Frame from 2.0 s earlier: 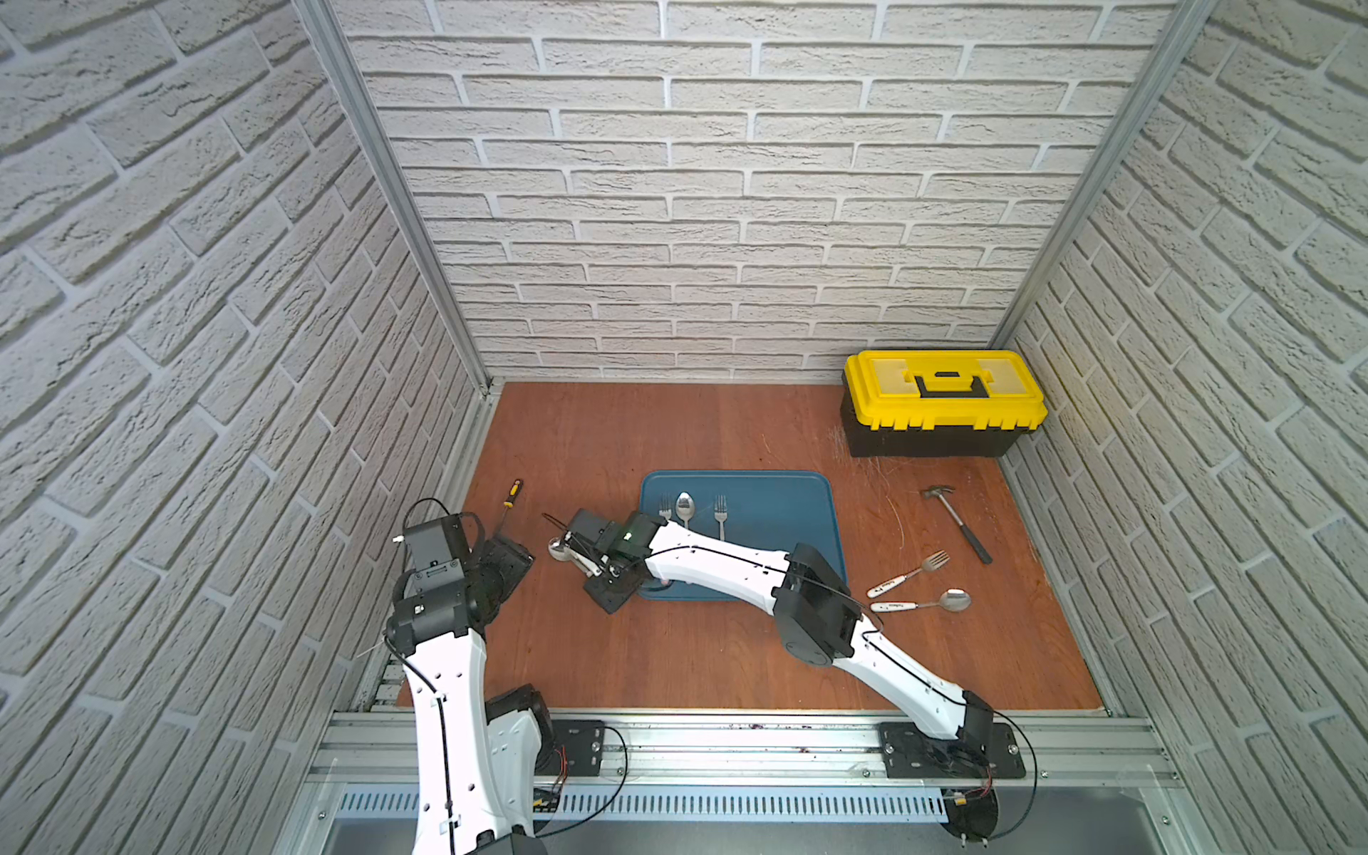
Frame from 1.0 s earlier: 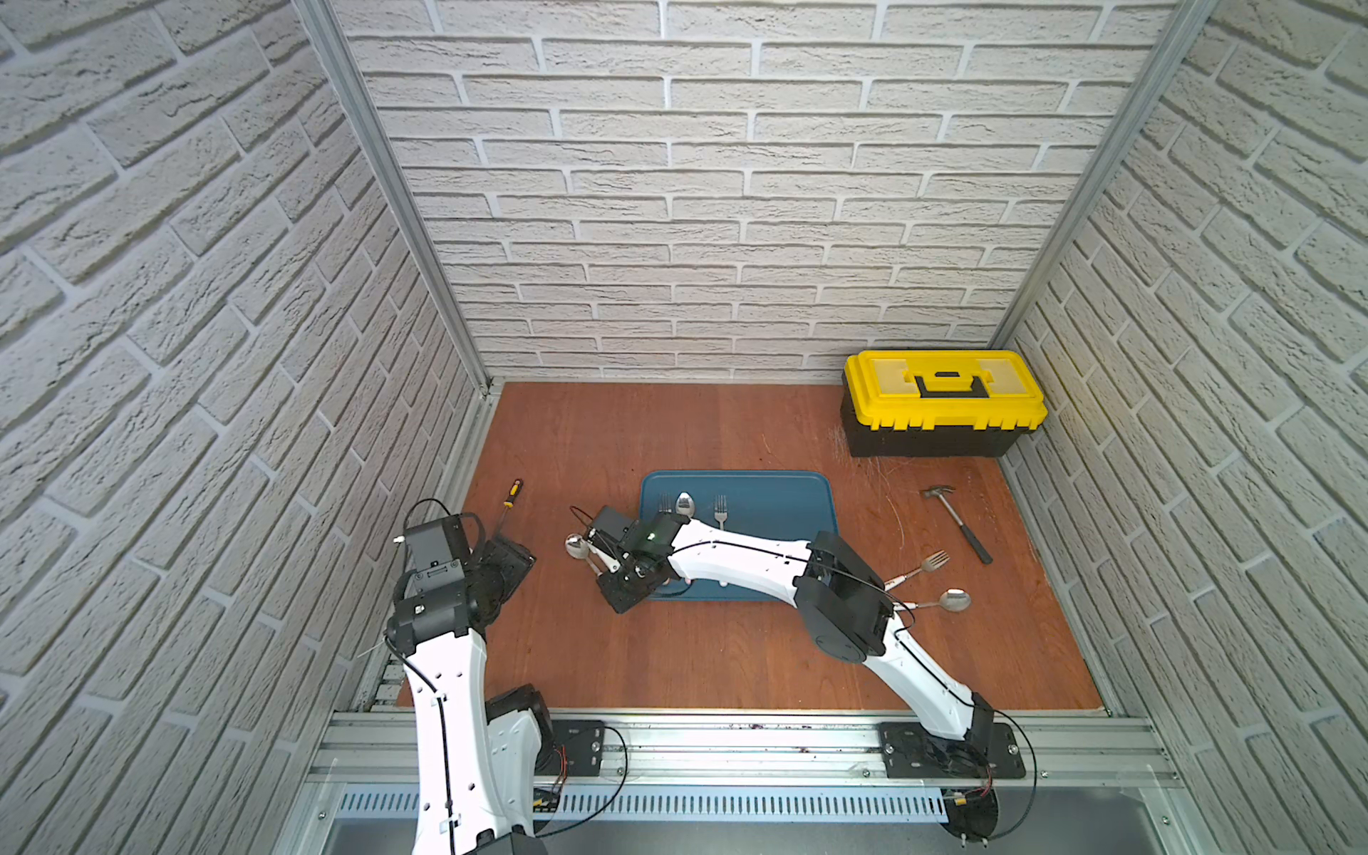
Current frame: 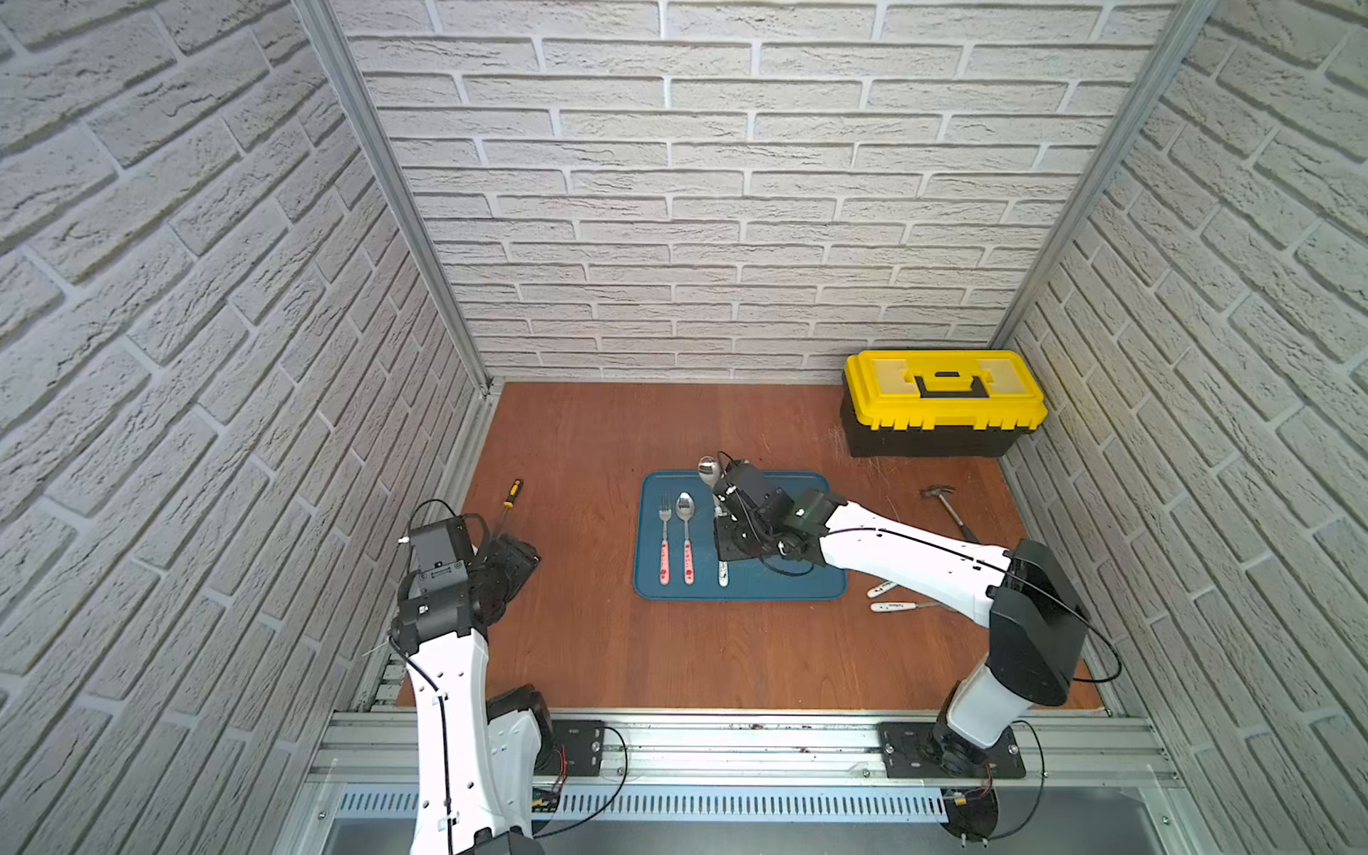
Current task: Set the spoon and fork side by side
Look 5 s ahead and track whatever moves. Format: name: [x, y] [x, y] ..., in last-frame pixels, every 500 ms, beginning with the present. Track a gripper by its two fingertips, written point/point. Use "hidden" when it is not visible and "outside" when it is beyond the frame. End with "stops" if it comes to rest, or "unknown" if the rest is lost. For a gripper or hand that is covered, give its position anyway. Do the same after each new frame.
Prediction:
spoon with patterned white handle: [718, 509] [743, 532] stops
robot's left gripper: [509, 583]/[533, 549] [515, 581]/[540, 548] [515, 580]/[540, 547] [515, 580]/[540, 547] [527, 577]/[554, 547] [589, 552]/[623, 542] [785, 521]/[811, 544] [876, 545]/[898, 579] [882, 577]/[895, 610] [880, 566]/[895, 594] [887, 589]/[900, 612]
robot's right gripper: [720, 540]/[727, 539] [752, 558]/[758, 558] [742, 564]/[747, 565] [750, 572]/[750, 572] [758, 541]/[772, 542] [768, 535]/[783, 537] [914, 516]/[933, 527] [954, 528]/[978, 546] [957, 532]/[980, 550] [952, 538]/[974, 554] [949, 542]/[972, 558]

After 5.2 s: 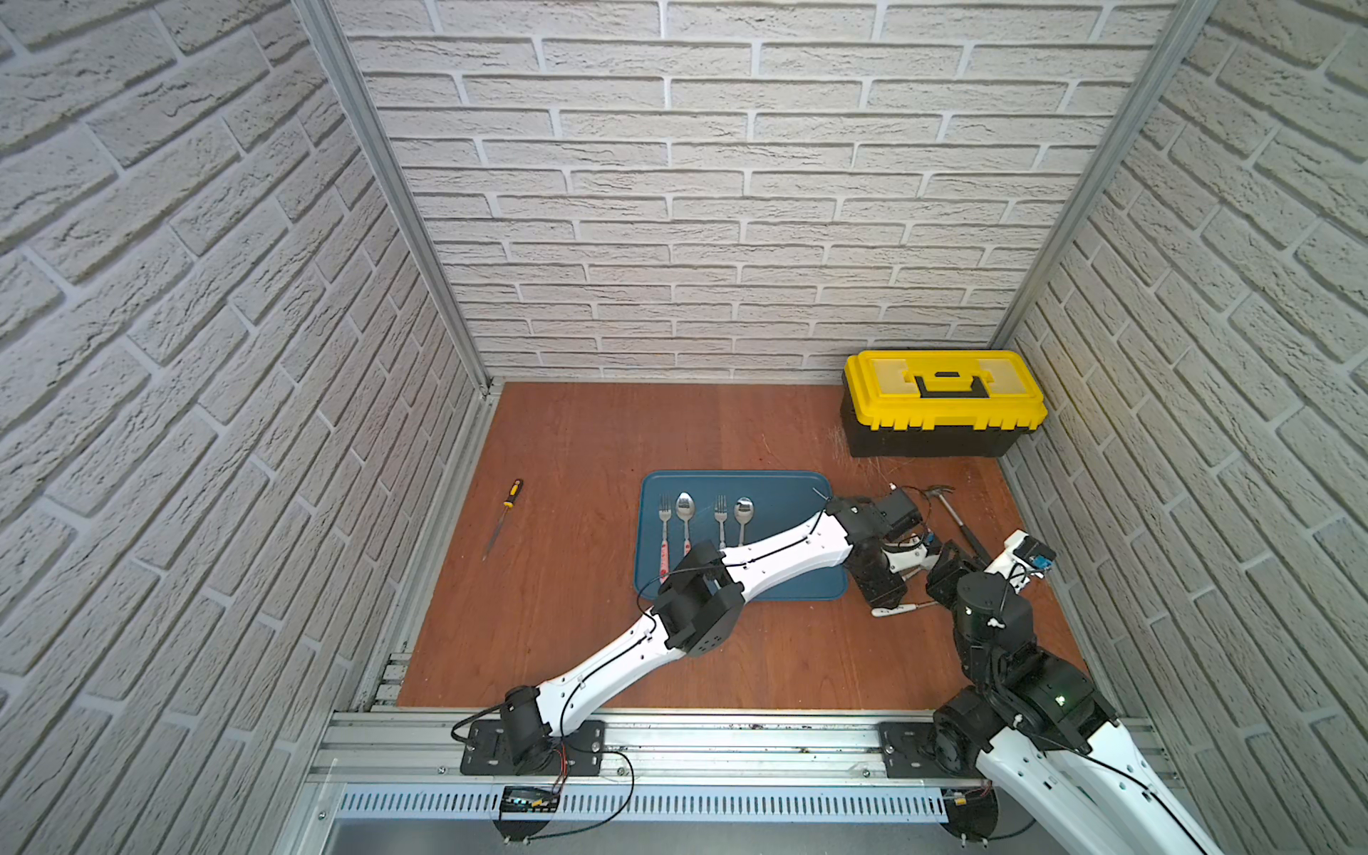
robot's left gripper: [887, 591]/[899, 611] [889, 594]/[896, 605] [887, 586]/[895, 597] [874, 574]/[891, 599] [904, 597]/[922, 619] [898, 606]/[916, 626] [870, 576]/[893, 599] [765, 469]/[797, 487] [702, 509]/[736, 526] [709, 512]/[742, 529] [712, 516]/[745, 533]
robot's right gripper: [948, 543]/[971, 559] [948, 543]/[971, 559] [948, 543]/[971, 559] [948, 543]/[971, 559] [952, 545]/[976, 561] [958, 545]/[983, 561] [972, 542]/[996, 558] [921, 567]/[947, 581] [900, 614]/[919, 628] [898, 595]/[917, 608] [896, 602]/[911, 612]

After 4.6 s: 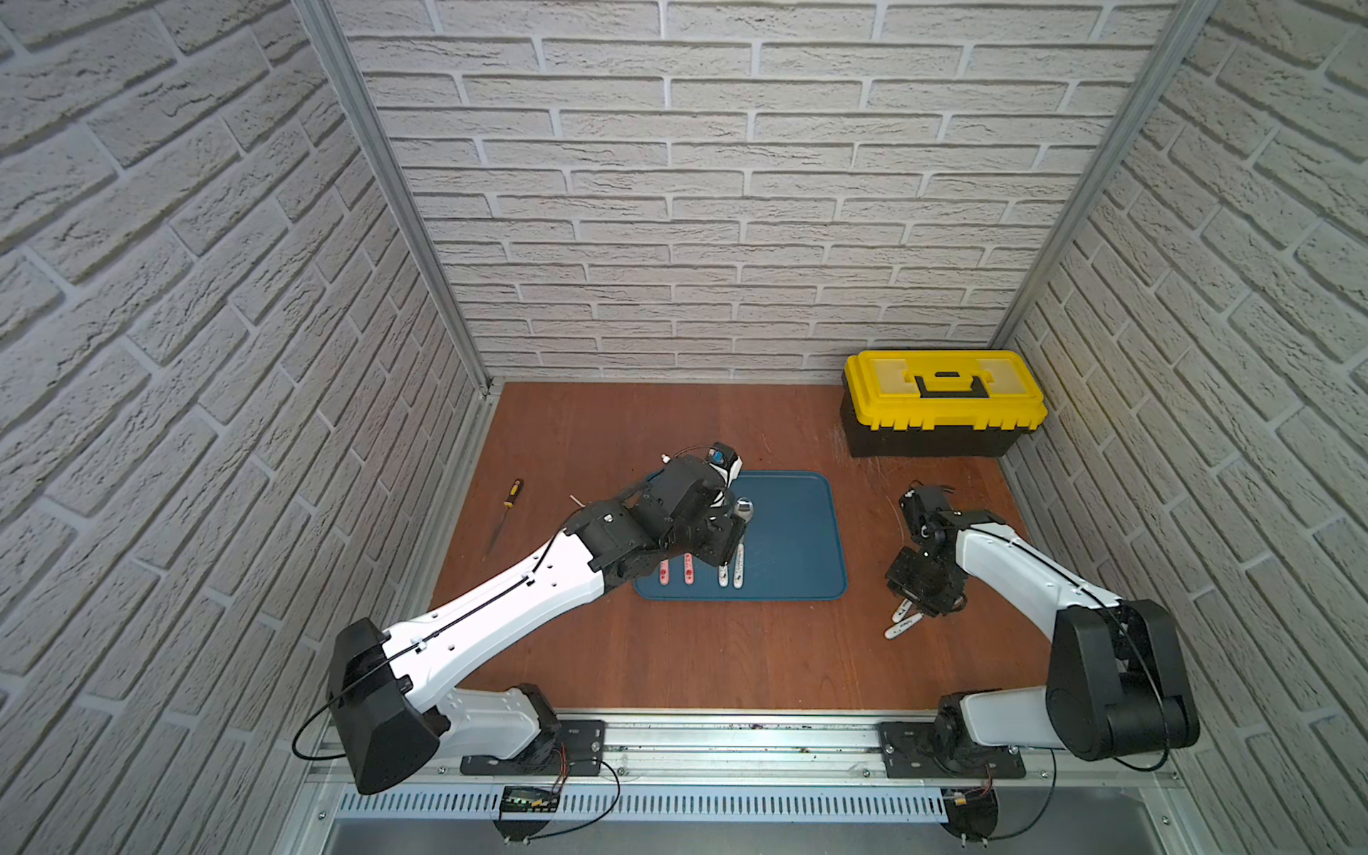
fork with white handle: [917, 588] [917, 588] [915, 588] [896, 564] [818, 532] [788, 537] [776, 543] stops
robot's left gripper: [709, 512]/[742, 529] [712, 516]/[746, 533] [715, 521]/[748, 538] [716, 520]/[749, 536] [647, 493]/[682, 500] [635, 500]/[671, 507] stops
robot's right gripper: [899, 595]/[918, 608] [897, 602]/[909, 610] [899, 604]/[906, 608] [886, 581]/[892, 585] [806, 546]/[813, 547] [778, 558]/[784, 559] [771, 565]/[777, 566] [770, 564]/[776, 565] [765, 564]/[778, 565] [755, 553]/[775, 552] [737, 554]/[757, 552]

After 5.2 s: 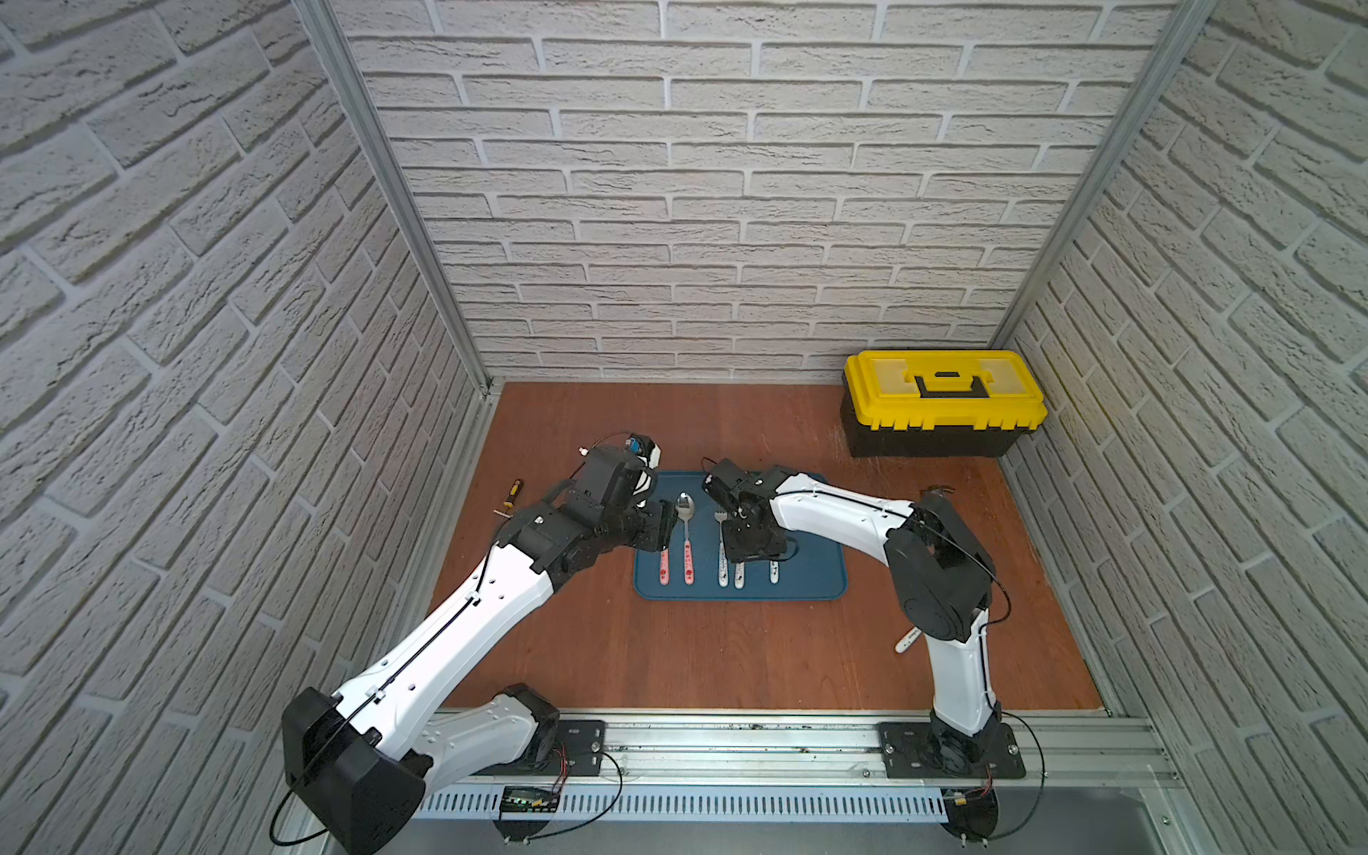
robot's left gripper: [639, 508]/[675, 516] [639, 508]/[675, 516] [639, 508]/[675, 516] [639, 508]/[675, 516] [640, 509]/[677, 517] [648, 510]/[685, 520] [659, 515]/[695, 526] stops
robot's right gripper: [738, 556]/[757, 554] [738, 557]/[755, 555] [740, 556]/[757, 554] [740, 555]/[757, 552] [736, 544]/[754, 542] [860, 557]/[884, 565] [901, 630]/[927, 645] [895, 625]/[919, 641] [899, 637]/[919, 652] [900, 638]/[907, 644] [897, 634]/[904, 639]

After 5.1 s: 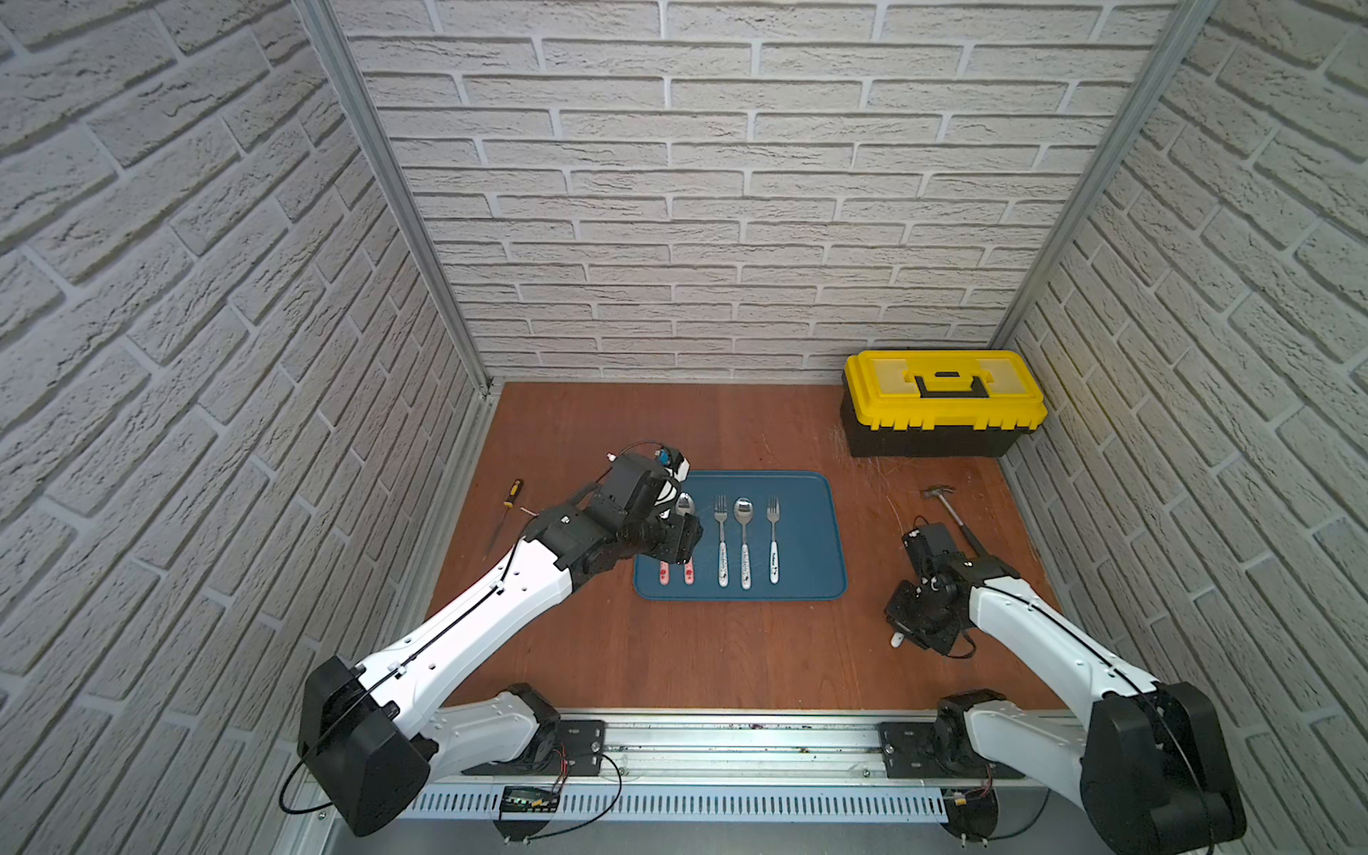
spoon with white handle: [919, 609] [867, 555] [799, 527] [795, 537] stops
robot's left gripper: [665, 522]/[701, 534] [662, 521]/[698, 533] [637, 517]/[675, 525] [635, 520]/[674, 528] [635, 519]/[673, 528] [635, 519]/[673, 528] [636, 520]/[675, 528] [634, 519]/[676, 529] [574, 467]/[635, 475] [479, 512]/[537, 503] [509, 517]/[559, 508]
robot's right gripper: [896, 630]/[904, 635] [844, 570]/[851, 572] [798, 558]/[805, 558] [793, 563]/[801, 564] [794, 570]/[802, 571] [792, 569]/[800, 570] [790, 568]/[802, 570] [790, 558]/[808, 559] [837, 468]/[897, 469] [888, 479]/[947, 472] [882, 486]/[936, 482]

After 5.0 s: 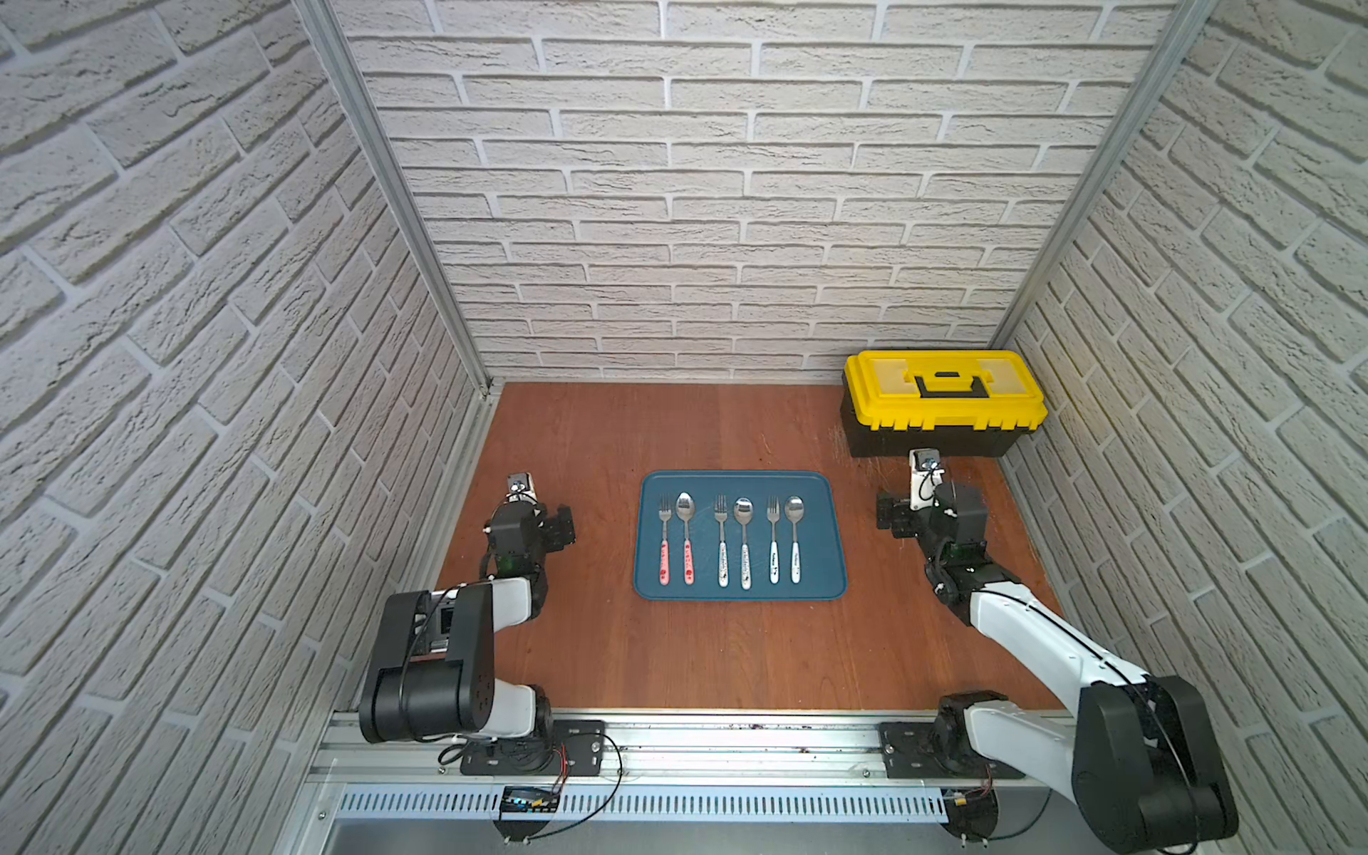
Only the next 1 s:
robot's left gripper: [510, 516]/[560, 508] [530, 504]/[580, 504] [539, 493]/[588, 496]
robot's right gripper: [881, 488]/[934, 484] [854, 516]/[900, 508] [860, 495]/[907, 490]

